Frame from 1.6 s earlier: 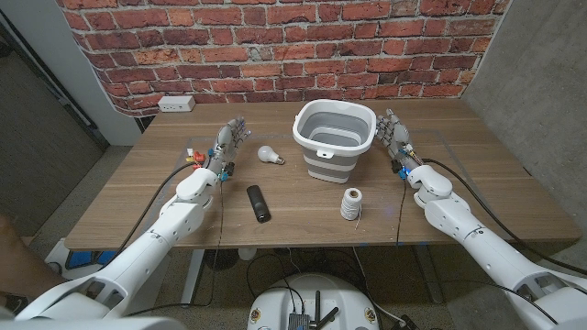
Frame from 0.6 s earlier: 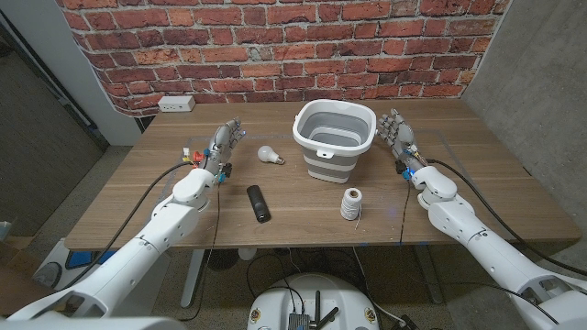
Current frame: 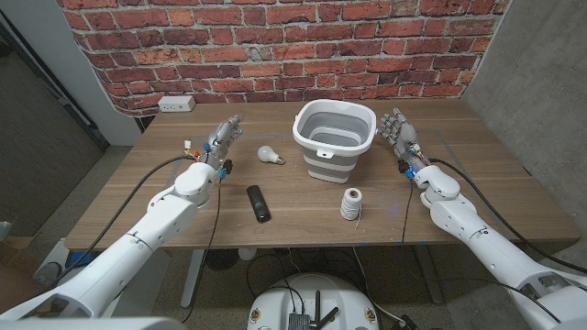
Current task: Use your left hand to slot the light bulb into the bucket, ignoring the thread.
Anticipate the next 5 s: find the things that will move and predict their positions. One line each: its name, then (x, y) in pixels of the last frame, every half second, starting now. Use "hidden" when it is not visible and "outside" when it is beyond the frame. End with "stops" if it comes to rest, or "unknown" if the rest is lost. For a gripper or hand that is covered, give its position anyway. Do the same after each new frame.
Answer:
left robot hand: (237, 120) (241, 119) (246, 117) (254, 120) (259, 128) (258, 137) (253, 141) (251, 147) (254, 151) (257, 155) (260, 159)

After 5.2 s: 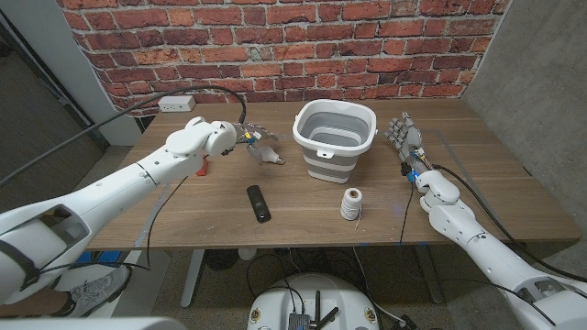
white light bulb: (270, 155) (270, 155) (270, 155) (268, 152) (267, 149) (266, 146) (264, 139) (262, 132) (261, 122) (265, 107) (275, 92)
left robot hand: (261, 160) (262, 160) (262, 160) (261, 157) (259, 154) (258, 150) (256, 143) (254, 136) (252, 126) (255, 111) (265, 96)

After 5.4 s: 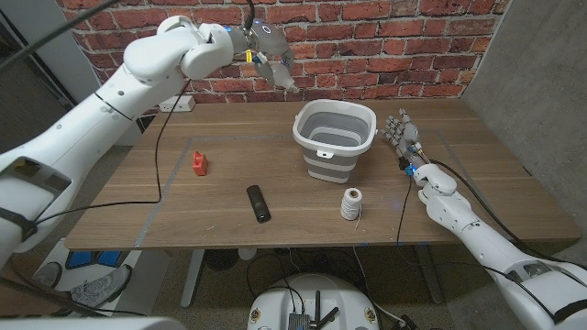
white light bulb: (283, 79) (301, 75) (319, 72) (331, 80) (339, 96) (343, 110) (342, 121) (343, 130) (344, 138) (344, 143) (344, 146)
left robot hand: (273, 84) (290, 81) (307, 77) (318, 86) (326, 102) (331, 116) (330, 126) (332, 135) (334, 142) (333, 146) (334, 149)

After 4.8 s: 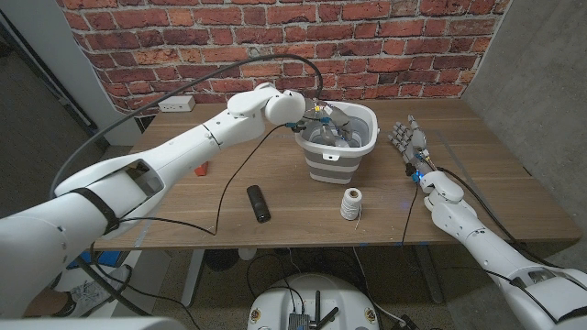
left robot hand: (333, 148) (335, 150) (338, 149) (340, 148) (340, 142) (341, 133) (340, 122) (333, 110) (322, 99) (306, 94) (292, 93)

